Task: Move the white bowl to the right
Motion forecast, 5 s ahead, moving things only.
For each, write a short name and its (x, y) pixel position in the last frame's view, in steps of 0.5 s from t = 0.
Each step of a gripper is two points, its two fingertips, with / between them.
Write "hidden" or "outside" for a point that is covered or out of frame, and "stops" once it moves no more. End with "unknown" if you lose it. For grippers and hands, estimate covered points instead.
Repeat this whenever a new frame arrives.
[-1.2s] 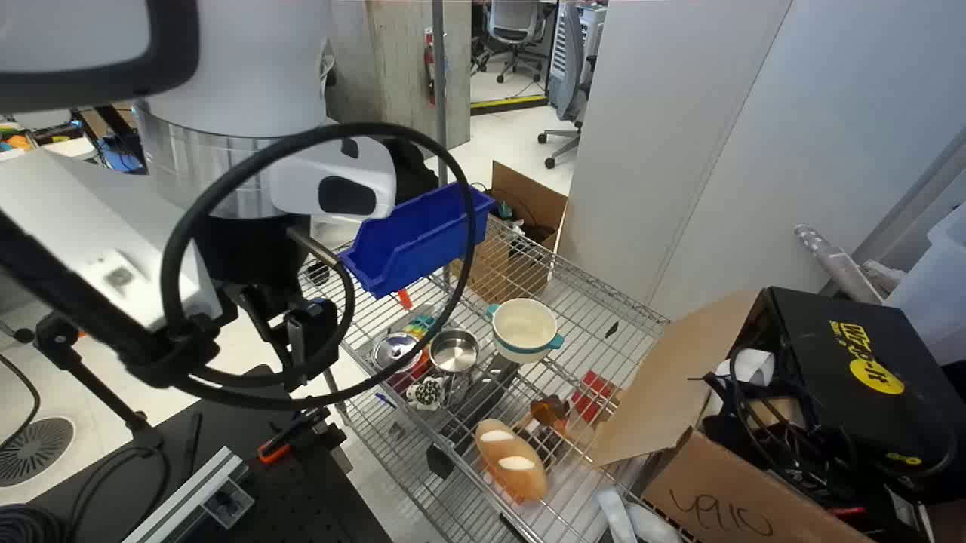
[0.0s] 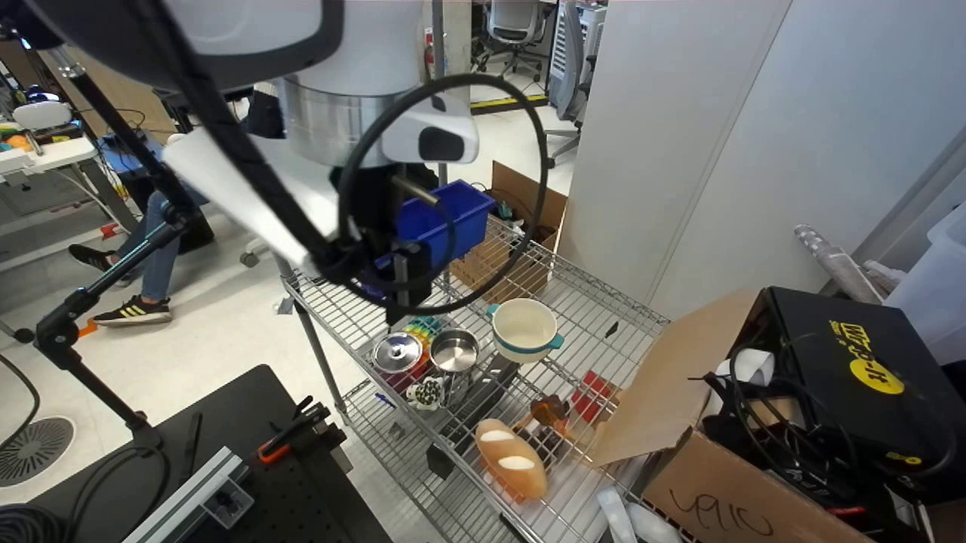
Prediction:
white bowl with teal handles: (524, 330) (524, 330) (524, 330) (524, 330) (524, 330) (524, 330) (524, 330) (526, 320) (541, 300) (584, 289) (603, 320)
gripper: (394, 320)/(334, 277) (486, 288)/(435, 260) (534, 329)/(486, 312) (554, 340)/(508, 335) (556, 330)/(511, 333) (576, 311)/(531, 315) (578, 334)/(537, 330) (564, 343)/(548, 338) (577, 302)/(565, 297) (623, 290)/(612, 282) (637, 352)/(627, 343)

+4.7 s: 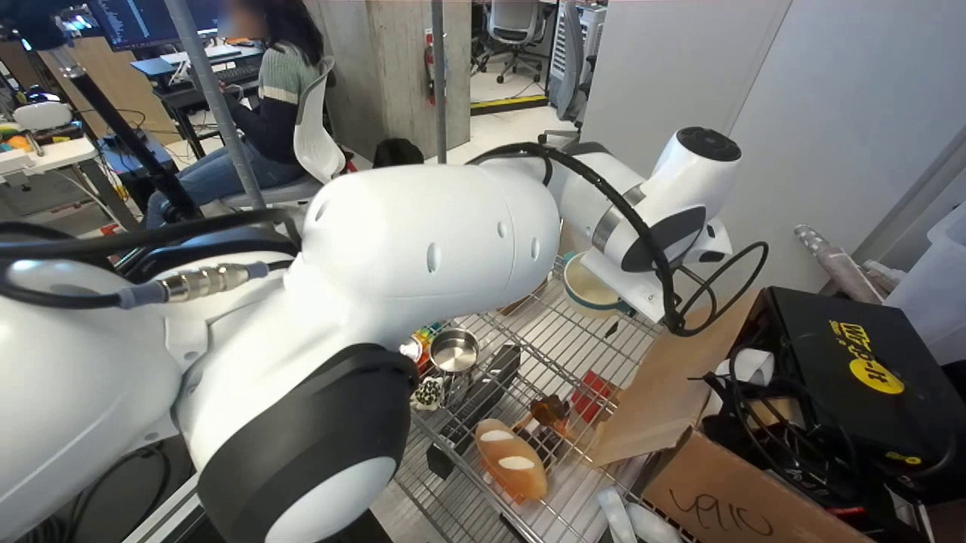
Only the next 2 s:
white bowl with teal handles: (598, 285) (605, 335) (605, 354) stops
gripper: (632, 312)/(622, 304) (636, 366)/(626, 356) (632, 390)/(623, 378) (635, 392)/(610, 361) (651, 365)/(616, 333)

